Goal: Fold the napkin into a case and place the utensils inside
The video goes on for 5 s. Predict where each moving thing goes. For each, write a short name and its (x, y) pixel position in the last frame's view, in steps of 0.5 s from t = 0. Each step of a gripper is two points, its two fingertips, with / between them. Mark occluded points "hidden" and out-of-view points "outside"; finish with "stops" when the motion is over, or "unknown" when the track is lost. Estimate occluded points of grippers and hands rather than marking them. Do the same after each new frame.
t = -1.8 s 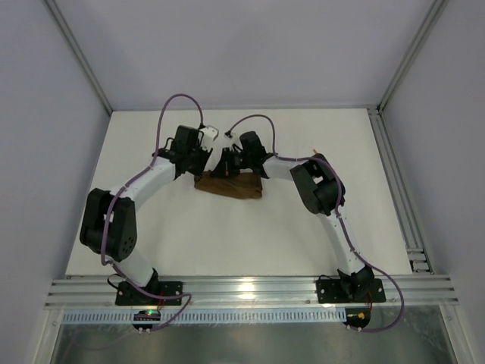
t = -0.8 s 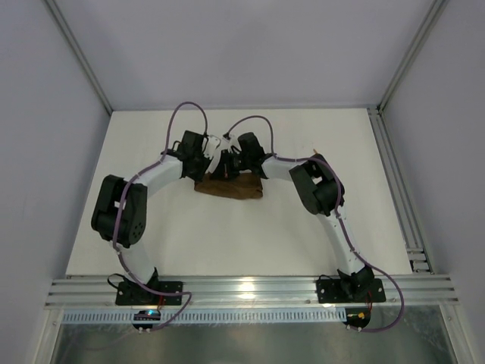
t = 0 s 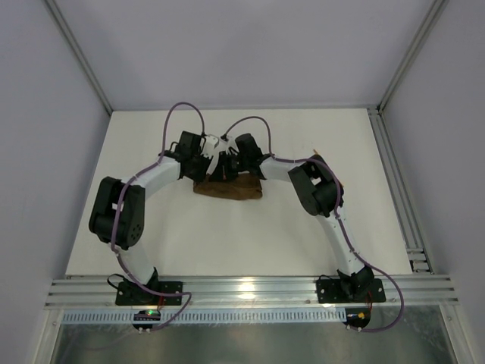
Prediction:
brown cloth napkin: (230, 187) (230, 188) (229, 195) (229, 198) (228, 198) (227, 198) (227, 198) (227, 198) (226, 199) stops
robot's left gripper: (202, 177)/(205, 178) (199, 184)/(199, 184) (195, 180)/(195, 180) (205, 187)/(205, 187) (201, 192)/(201, 192) (188, 181)/(197, 187) (194, 187)/(198, 190) (191, 183)/(198, 189) (200, 187)/(200, 187) (204, 188)/(204, 188) (199, 192)/(200, 193)
robot's right gripper: (210, 181)/(210, 181) (211, 183)/(211, 183) (210, 192)/(210, 192) (210, 192)/(210, 192) (209, 191)/(209, 191) (208, 190)/(208, 190) (208, 190)/(208, 190) (208, 190)/(208, 190) (208, 190)/(208, 190) stops

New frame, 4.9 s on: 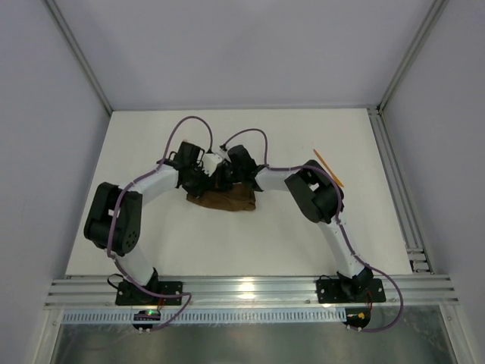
robot's left gripper: (200, 192)/(202, 194) (195, 187)/(195, 187) (195, 187)/(195, 187) (198, 187)/(198, 187) (198, 187)/(199, 188) (190, 183)/(192, 184) (202, 184)/(202, 184) (197, 193)/(197, 193) stops
robot's right gripper: (204, 190)/(204, 190) (208, 183)/(212, 184) (202, 184)/(202, 184) (201, 187)/(201, 187) (201, 188)/(201, 188) (201, 188)/(201, 188) (199, 186)/(199, 186) (199, 185)/(199, 185) (221, 180)/(224, 182) (234, 199)/(245, 194) (237, 210)/(238, 210)

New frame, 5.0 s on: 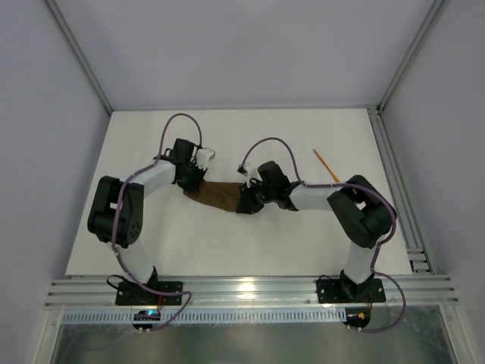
brown cloth napkin: (218, 196) (216, 186) (215, 185) (215, 186) (214, 187) (217, 191) (219, 194) stops
robot's left gripper: (197, 191)/(197, 191) (194, 190)/(194, 190) (193, 192)/(194, 193) (197, 162)/(204, 169) (223, 170)/(228, 175) (227, 178)/(228, 179) (225, 170)/(230, 173) (232, 178)/(235, 180) (236, 184)/(236, 185) (233, 182)/(236, 184) (230, 165)/(233, 167)
robot's right gripper: (237, 210)/(238, 210) (240, 188)/(240, 188) (240, 188)/(241, 188) (241, 190)/(242, 190) (240, 189)/(243, 189) (243, 187)/(248, 187) (247, 189)/(253, 188) (252, 191)/(253, 190) (246, 186)/(246, 186) stops

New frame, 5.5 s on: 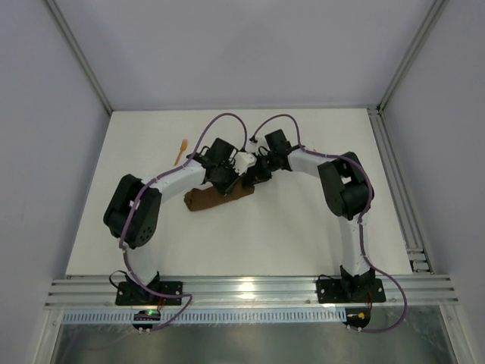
brown cloth napkin: (220, 193) (221, 185) (221, 184) (221, 185) (221, 185) (221, 186) (221, 183) (220, 187) (219, 195) (219, 203) (218, 206)
robot's left gripper: (229, 190)/(231, 191) (229, 186)/(230, 187) (229, 185)/(231, 187) (229, 185)/(232, 188) (215, 167)/(223, 174) (220, 173)/(228, 182) (226, 180)/(227, 181) (223, 187)/(224, 187) (223, 192)/(223, 192) (225, 200)/(225, 201) (224, 203)/(224, 204)
robot's right gripper: (243, 185)/(245, 185) (247, 181)/(255, 181) (252, 182)/(260, 182) (251, 181)/(251, 181) (252, 183)/(252, 183) (252, 184)/(252, 184) (251, 184)/(255, 185) (260, 165)/(276, 163) (256, 170)/(267, 164) (236, 200)/(243, 191) (226, 211)/(229, 204)

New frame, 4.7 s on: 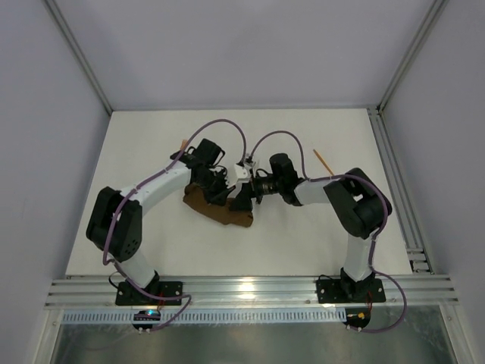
brown cloth napkin: (218, 206) (218, 206) (223, 206) (235, 198) (251, 187) (269, 172) (249, 187) (247, 201) (246, 209) (242, 210) (241, 212)
robot's left gripper: (224, 204)/(225, 204) (224, 203)/(224, 203) (223, 191)/(228, 199) (194, 161)/(205, 170) (164, 159)/(178, 165) (161, 158)/(175, 164) (159, 157)/(173, 162) (168, 162)/(181, 167) (221, 176)/(234, 183) (223, 190)/(224, 190) (222, 190)/(223, 190)
robot's right gripper: (230, 208)/(236, 198) (227, 210)/(228, 208) (232, 209)/(232, 209) (243, 204)/(243, 204) (262, 191)/(262, 191) (285, 173)/(286, 173) (255, 209)/(255, 208) (252, 219)/(252, 218) (252, 224)/(253, 221) (248, 224)/(251, 215) (237, 242)/(243, 227)

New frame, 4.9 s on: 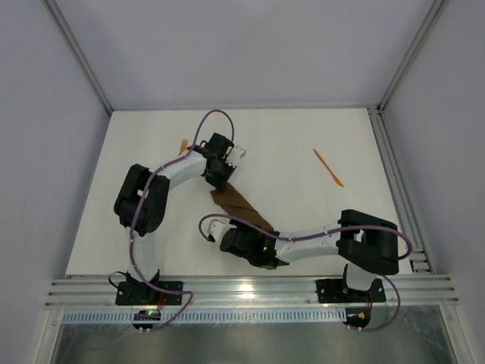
brown cloth napkin: (241, 212) (241, 215) (238, 221) (234, 218) stops
orange plastic fork: (179, 157) (179, 157) (179, 157) (179, 157) (179, 157) (179, 157) (179, 157) (179, 157) (181, 160) (193, 173) (203, 191)
robot's left gripper: (222, 190)/(223, 190) (220, 193)/(220, 193) (208, 209)/(209, 210) (202, 216)/(204, 218) (199, 219)/(202, 222) (197, 217)/(202, 223) (198, 200)/(205, 209) (172, 152)/(187, 158) (178, 157)/(182, 159) (186, 179)/(186, 179) (205, 194)/(205, 194)
robot's right gripper: (240, 238)/(246, 224) (242, 212)/(245, 209) (242, 219)/(244, 218) (239, 206)/(243, 204) (257, 216)/(257, 216) (258, 213)/(258, 213) (256, 180)/(265, 177) (272, 163)/(282, 161) (274, 171)/(284, 169) (261, 167)/(276, 163) (224, 172)/(234, 169)

